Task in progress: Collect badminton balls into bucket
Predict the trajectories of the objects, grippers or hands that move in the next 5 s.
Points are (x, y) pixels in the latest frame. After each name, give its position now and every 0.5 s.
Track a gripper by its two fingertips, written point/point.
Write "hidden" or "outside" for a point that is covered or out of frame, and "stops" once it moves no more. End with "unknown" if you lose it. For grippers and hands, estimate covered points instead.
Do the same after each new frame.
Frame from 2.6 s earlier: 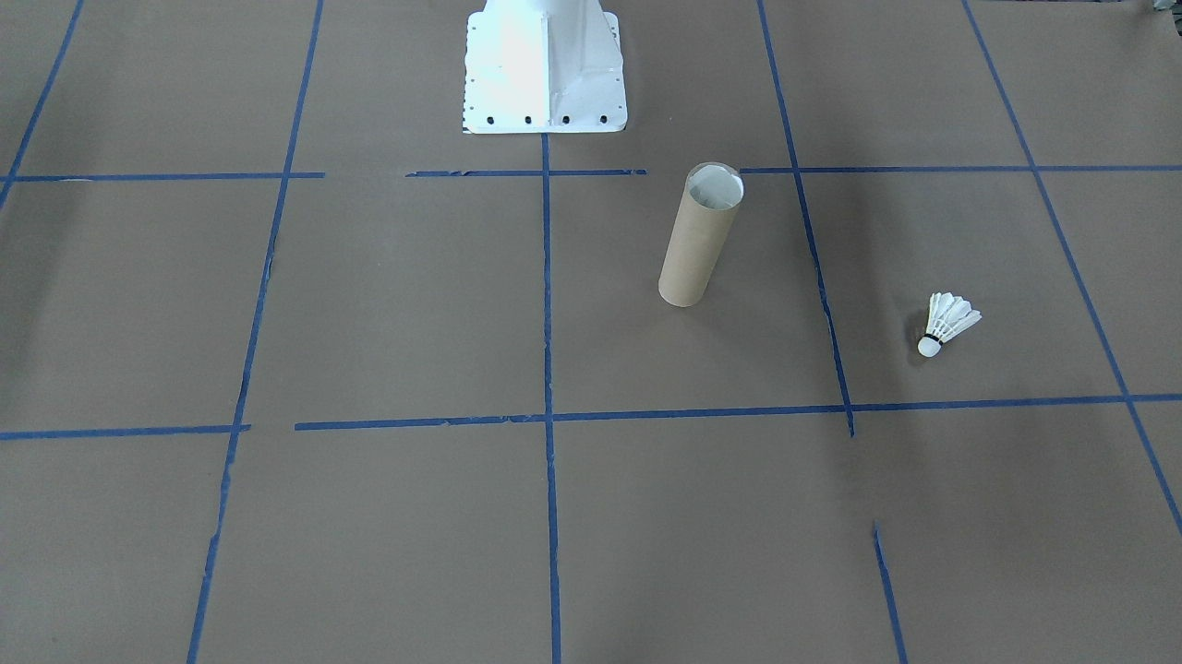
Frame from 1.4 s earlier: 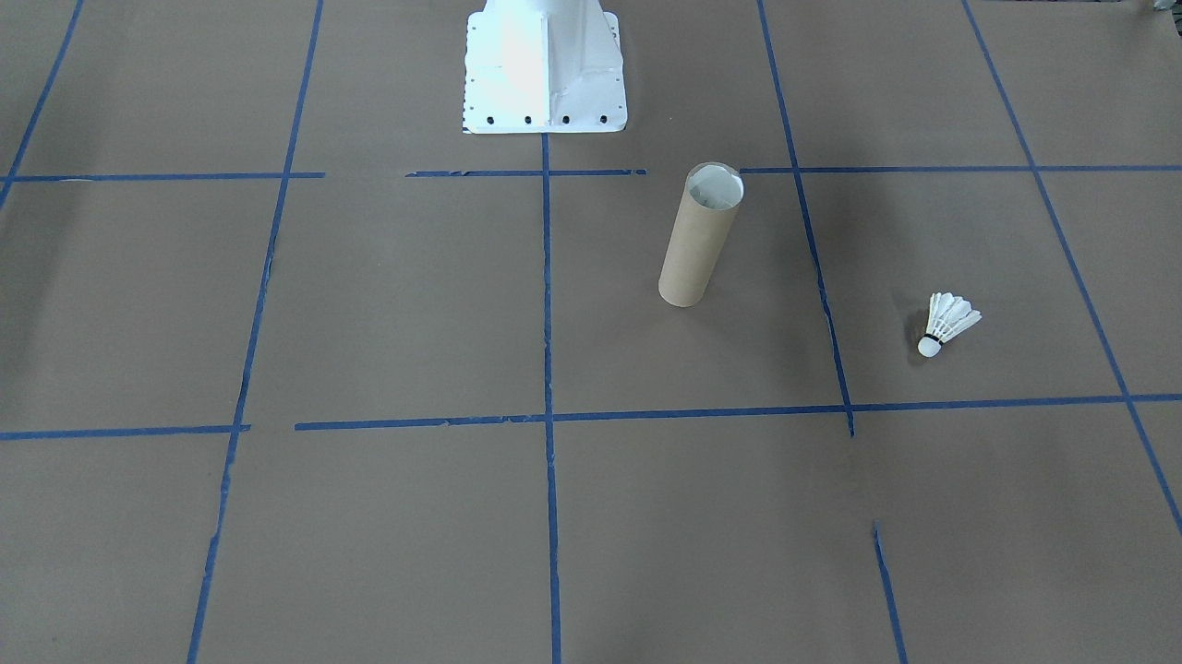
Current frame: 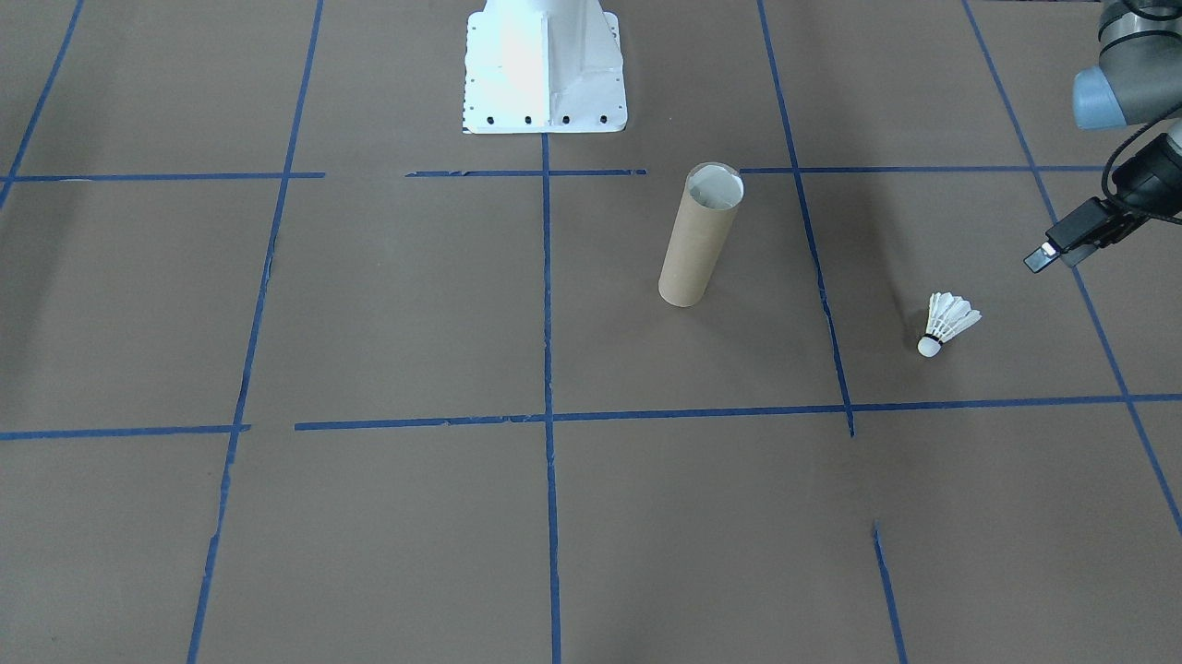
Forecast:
white shuttlecock: (947, 321) (947, 321) (947, 321) (947, 320) (943, 316) (939, 311) (934, 298) (926, 254) (930, 209) (958, 173) (954, 173)
black robot gripper: (1031, 266)/(1042, 267) (1006, 280)/(1015, 283) (981, 294)/(988, 298) (959, 305)/(965, 311) (947, 308)/(952, 313) (935, 311)/(940, 315) (923, 303)/(928, 307) (911, 259)/(917, 264) (913, 213)/(920, 219) (939, 171)/(946, 178) (932, 169)/(940, 174)

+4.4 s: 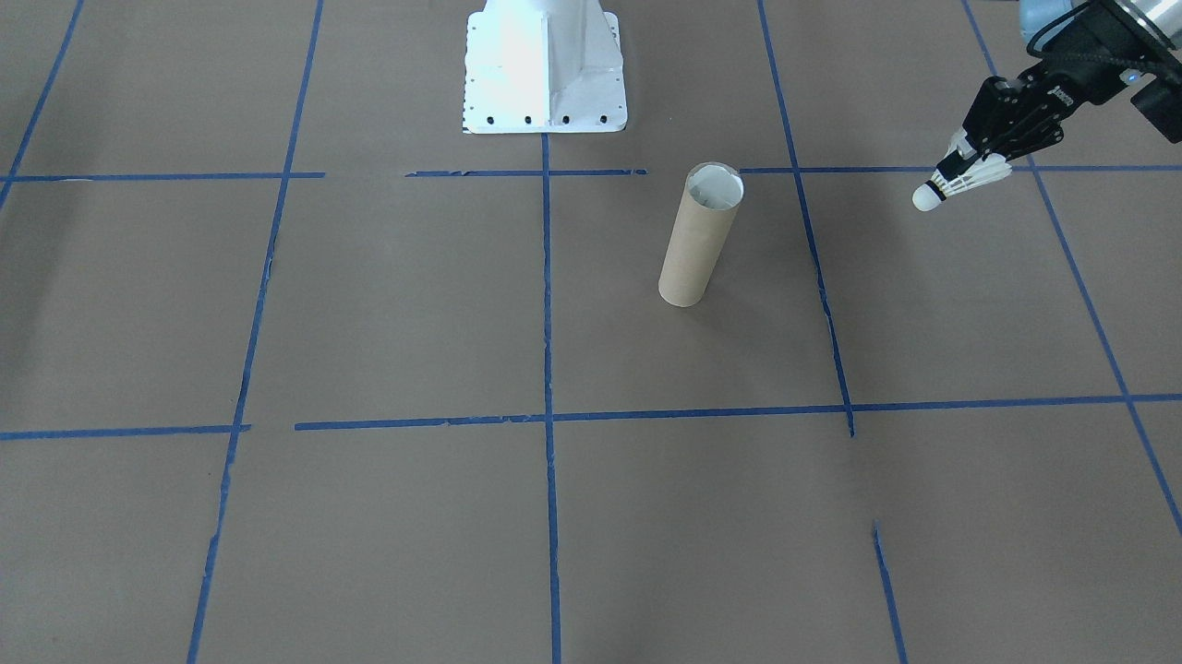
white shuttlecock: (958, 173) (955, 173) (951, 172) (948, 172) (872, 165) (794, 158) (744, 159) (729, 167) (723, 175) (717, 184) (715, 186)
black robot gripper: (940, 172)/(947, 179) (933, 170)/(941, 175) (927, 168)/(935, 170) (920, 166)/(929, 166) (845, 163)/(855, 162) (769, 160)/(778, 159) (720, 165)/(730, 161) (700, 171)/(723, 165) (687, 165)/(737, 163) (673, 159)/(752, 161) (699, 161)/(796, 166)

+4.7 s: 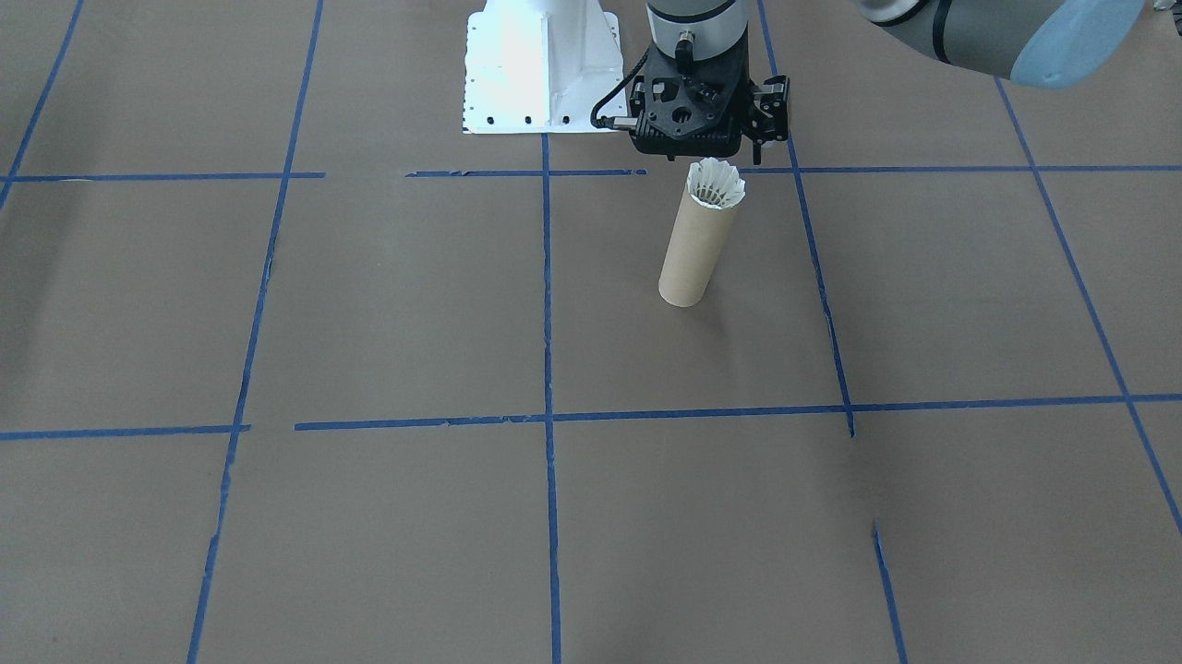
black robot gripper: (669, 157)/(757, 160) (716, 163)/(817, 169) (746, 168)/(855, 175) outside outside outside outside outside outside outside outside

